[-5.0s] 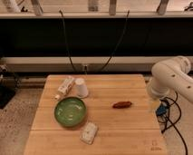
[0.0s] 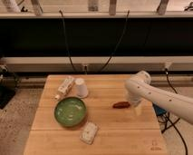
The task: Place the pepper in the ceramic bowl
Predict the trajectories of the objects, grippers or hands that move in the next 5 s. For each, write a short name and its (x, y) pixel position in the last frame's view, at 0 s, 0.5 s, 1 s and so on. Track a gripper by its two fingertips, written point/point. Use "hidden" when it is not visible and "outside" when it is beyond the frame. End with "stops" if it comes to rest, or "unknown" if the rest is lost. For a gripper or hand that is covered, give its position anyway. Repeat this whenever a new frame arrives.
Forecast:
dark red pepper: (122, 105) (122, 105) (122, 105) (122, 105) (122, 105) (122, 105) (121, 105) (120, 106) (119, 106) (118, 105) (117, 104)
robot's right gripper: (137, 116)/(123, 101) (137, 116)/(123, 101) (137, 116)/(123, 102) (138, 116)/(124, 102) (138, 116)/(125, 102) (135, 113)/(128, 105) (135, 111)/(131, 107) (133, 111)/(130, 109) (129, 109)/(128, 108) (131, 113)/(123, 107) (130, 116)/(117, 106)

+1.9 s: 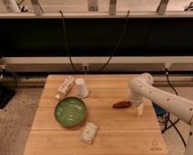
dark red pepper: (122, 105) (122, 105) (122, 105) (121, 106) (120, 106) (119, 105) stops
robot's right gripper: (138, 116)/(124, 102) (136, 114)/(127, 105) (135, 111)/(131, 107) (134, 112)/(130, 107) (130, 108)/(129, 107) (130, 112)/(123, 107) (132, 116)/(118, 106) (126, 111)/(120, 107) (121, 109)/(119, 107) (116, 107)/(114, 106) (118, 109)/(112, 106)

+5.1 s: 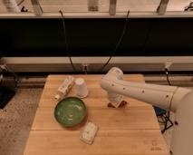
dark red pepper: (117, 104) (117, 104) (117, 104) (117, 104) (118, 104) (118, 105) (121, 106) (118, 105) (111, 103) (106, 101) (101, 100)
robot's right gripper: (119, 109)/(111, 105) (123, 110)/(106, 102) (122, 107)/(106, 97) (125, 109)/(110, 97) (126, 112)/(112, 100) (122, 111)/(115, 104) (119, 108)/(119, 107) (113, 106)/(112, 106) (108, 105)/(107, 104) (100, 104)/(99, 103) (94, 103)/(93, 102)

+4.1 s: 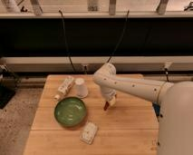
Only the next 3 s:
dark red pepper: (110, 102) (105, 101) (100, 100) (95, 99) (91, 98) (90, 97) (90, 96)
robot's right gripper: (106, 105)/(105, 104) (99, 104)/(98, 103) (94, 103)/(93, 102) (91, 102)/(90, 101) (91, 101)/(90, 100) (90, 100)/(89, 100) (90, 99)/(89, 98)

